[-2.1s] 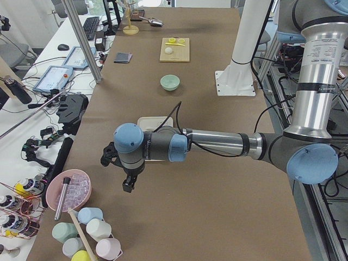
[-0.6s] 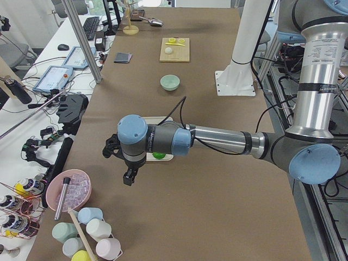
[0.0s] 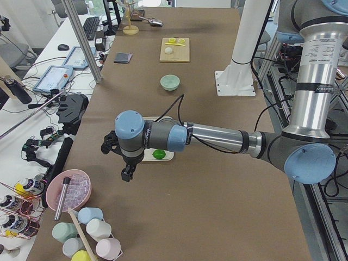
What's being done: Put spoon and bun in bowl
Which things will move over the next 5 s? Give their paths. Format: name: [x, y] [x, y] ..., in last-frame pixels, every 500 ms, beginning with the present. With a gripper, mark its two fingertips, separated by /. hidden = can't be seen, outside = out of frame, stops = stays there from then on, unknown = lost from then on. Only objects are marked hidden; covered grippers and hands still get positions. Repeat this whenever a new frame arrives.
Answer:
white spoon: hidden hidden hidden [158, 130] [158, 130] [158, 130] [158, 124] [158, 106] [158, 89] [160, 81] [163, 78]
left gripper: [125, 181]/[128, 178] [127, 181]/[129, 178] [134, 164]/[137, 161] [143, 145]/[145, 142] [148, 136]/[149, 133] [151, 133]/[151, 131] [153, 126]/[153, 123] [154, 108]/[154, 106] [155, 91]/[155, 88] [158, 82]/[158, 80] [159, 79]/[159, 77]
right gripper: outside outside outside [167, 24]/[167, 22] [167, 27]/[167, 25] [167, 31]/[167, 29] [167, 35]/[167, 33] [168, 38]/[168, 36] [168, 41]/[168, 39] [167, 43]/[167, 41] [167, 46]/[167, 44]

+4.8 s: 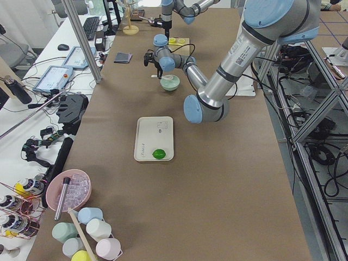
round white bun: hidden hidden hidden hidden hidden [168, 66] [170, 78] [173, 83] stops
left gripper: [159, 78]/[159, 77] [159, 81]/[160, 79] [158, 84]/[159, 82] [153, 91]/[154, 89] [148, 97]/[150, 95] [143, 106]/[145, 104] [137, 123]/[139, 121] [131, 131]/[133, 128] [130, 136]/[131, 134] [130, 143]/[132, 141] [131, 153]/[133, 151]
right gripper: [167, 44]/[167, 42] [168, 48]/[168, 46] [168, 52]/[168, 50] [168, 56]/[168, 54] [168, 61]/[168, 58] [168, 66]/[169, 64] [169, 77]/[170, 74] [167, 65]/[168, 63] [164, 46]/[165, 45] [161, 28]/[161, 26] [159, 16]/[159, 15]

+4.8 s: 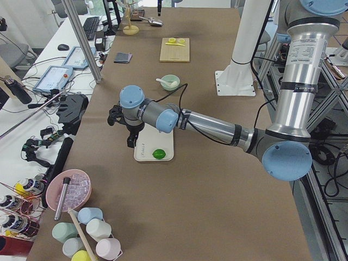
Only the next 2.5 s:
left gripper: [130, 147]/[132, 145] [131, 163]/[134, 161] [133, 179]/[136, 176] [134, 192]/[137, 189] [132, 191]/[135, 188] [131, 189]/[133, 186]

